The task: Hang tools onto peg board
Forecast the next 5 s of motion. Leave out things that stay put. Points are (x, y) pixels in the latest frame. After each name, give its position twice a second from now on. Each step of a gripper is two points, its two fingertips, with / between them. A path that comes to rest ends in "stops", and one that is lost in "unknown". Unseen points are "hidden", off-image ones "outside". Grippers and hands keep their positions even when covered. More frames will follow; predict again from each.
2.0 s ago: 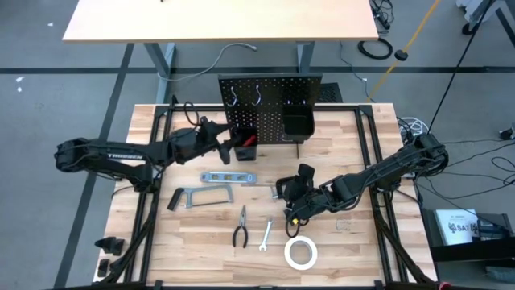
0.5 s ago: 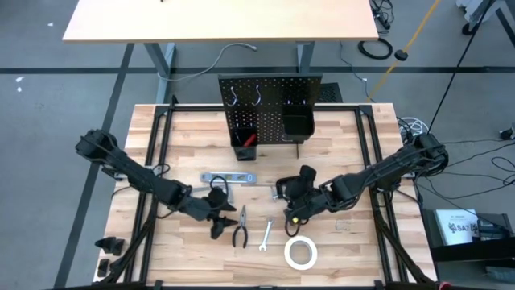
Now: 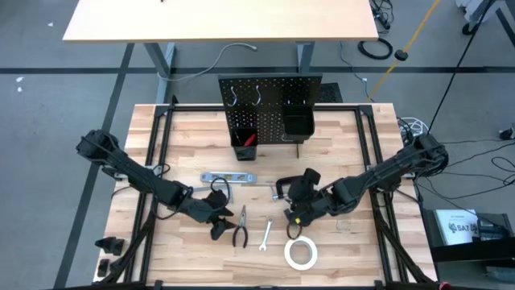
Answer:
needle-nose pliers: (241, 228) (241, 228) (241, 228) (241, 228) (241, 228) (241, 227) (242, 226) (238, 237) (240, 243) (245, 242) (249, 242)
robot's left gripper: (233, 215)/(236, 226) (233, 220)/(236, 231) (237, 221)/(240, 233) (235, 220)/(240, 233) (234, 221)/(237, 228) (235, 225)/(235, 225) (238, 222)/(238, 223) (233, 236)/(233, 237) (235, 239)/(235, 240) (240, 240)/(240, 240) (243, 238)/(243, 239)
robot's right gripper: (286, 199)/(289, 189) (282, 202)/(287, 193) (277, 209)/(281, 199) (277, 210)/(281, 200) (277, 209)/(280, 200) (277, 209)/(280, 200) (277, 210)/(280, 200) (265, 246)/(261, 235) (258, 247)/(255, 236) (258, 245)/(256, 234) (259, 243)/(257, 232)

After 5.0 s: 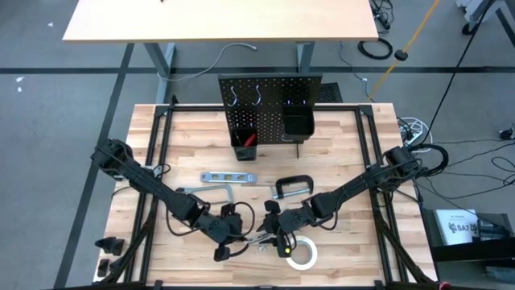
needle-nose pliers: (249, 242) (248, 242) (248, 242) (248, 239) (249, 223) (249, 207) (258, 188) stops
robot's left gripper: (243, 238)/(243, 239) (243, 238)/(243, 239) (243, 238)/(242, 239) (242, 235)/(241, 243) (236, 224)/(235, 233) (229, 211)/(232, 221) (239, 202)/(244, 209) (252, 198)/(255, 202) (252, 192)/(254, 197) (255, 185)/(257, 189) (257, 188)/(257, 189)
robot's right gripper: (259, 243)/(257, 232) (259, 240)/(258, 234) (259, 239)/(258, 236) (260, 239)/(260, 236) (264, 233)/(264, 230) (266, 210)/(267, 207) (274, 196)/(276, 193) stops

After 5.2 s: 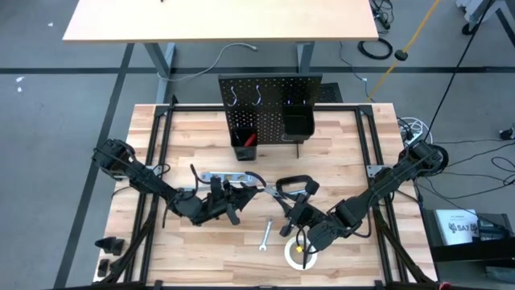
needle-nose pliers: (260, 185) (261, 184) (257, 178) (255, 176) (256, 181) (258, 188) (260, 192) (261, 193) (261, 194) (261, 195) (263, 201)
robot's left gripper: (257, 188)/(257, 188) (256, 186)/(257, 186) (250, 178)/(250, 179) (249, 178)/(250, 179) (250, 184)/(251, 185) (252, 189)/(252, 190) (255, 194)/(256, 195) (256, 195)/(256, 196) (256, 195)/(256, 196) (253, 193)/(257, 202) (247, 208)/(248, 217)
robot's right gripper: (275, 195)/(277, 192) (274, 198)/(278, 190) (275, 203)/(281, 191) (275, 202)/(281, 191) (275, 203)/(281, 191) (271, 201)/(277, 190) (267, 204)/(272, 192) (265, 201)/(270, 190) (266, 198)/(268, 194) (267, 200)/(269, 196) (270, 202)/(271, 198)

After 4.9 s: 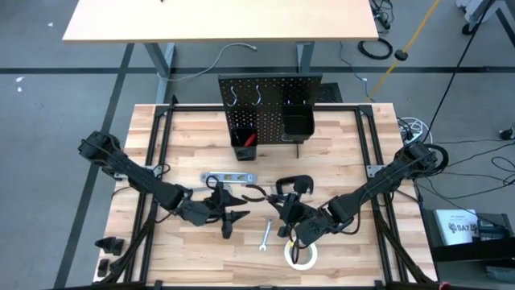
needle-nose pliers: (262, 196) (264, 224) (266, 238) (266, 238) (266, 237) (265, 235) (264, 234) (263, 233) (261, 232) (260, 227) (261, 223)
robot's left gripper: (247, 203)/(250, 212) (239, 217)/(239, 226) (248, 221)/(247, 226) (257, 231)/(257, 233) (263, 237)/(264, 239) (260, 237)/(262, 240) (261, 233)/(263, 236) (263, 231)/(264, 234) (264, 229)/(266, 232) stops
robot's right gripper: (270, 200)/(271, 196) (274, 225)/(273, 220) (274, 237)/(273, 233) (275, 236)/(274, 232) (274, 235)/(273, 231) (273, 231)/(272, 228) (274, 233)/(272, 229) (271, 231)/(270, 227) (269, 230)/(268, 226) (268, 226)/(267, 222) (267, 226)/(266, 216)

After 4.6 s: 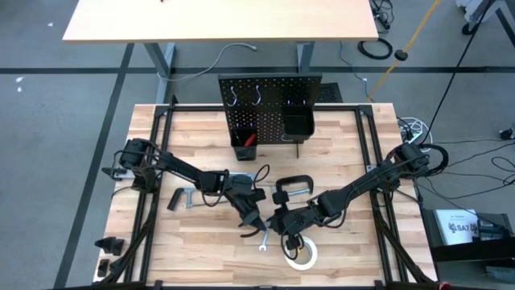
needle-nose pliers: (260, 226) (262, 222) (263, 218) (263, 210) (258, 217) (262, 216) (265, 215) (267, 210) stops
robot's left gripper: (264, 229)/(265, 230) (266, 228)/(266, 229) (267, 221)/(267, 222) (268, 199)/(268, 201) (272, 213)/(272, 215) (277, 216)/(277, 218) (277, 212)/(278, 213) (279, 207)/(279, 208) (279, 208)/(279, 215) stops
robot's right gripper: (268, 225)/(267, 221) (269, 227)/(267, 214) (286, 222)/(286, 205) (296, 210)/(301, 195) (295, 223)/(296, 206) (283, 217)/(282, 202) (278, 213)/(276, 203) (275, 204)/(275, 203) (273, 205)/(272, 203) (268, 208)/(268, 207) (267, 209)/(267, 207)

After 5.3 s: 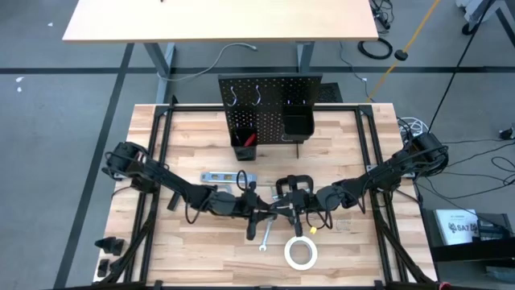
needle-nose pliers: (265, 210) (262, 210) (260, 210) (244, 179) (237, 151) (240, 137) (241, 135) (244, 137) stops
robot's left gripper: (277, 211)/(277, 214) (276, 211)/(276, 212) (275, 209)/(275, 210) (261, 185)/(262, 186) (248, 140)/(249, 140) (249, 129)/(249, 129) (244, 127)/(245, 128) (249, 130)/(249, 132) (248, 128)/(249, 130) (246, 127)/(247, 129) (249, 159)/(250, 162)
robot's right gripper: (267, 208)/(267, 207) (267, 208)/(267, 206) (269, 213)/(268, 203) (280, 213)/(279, 203) stops

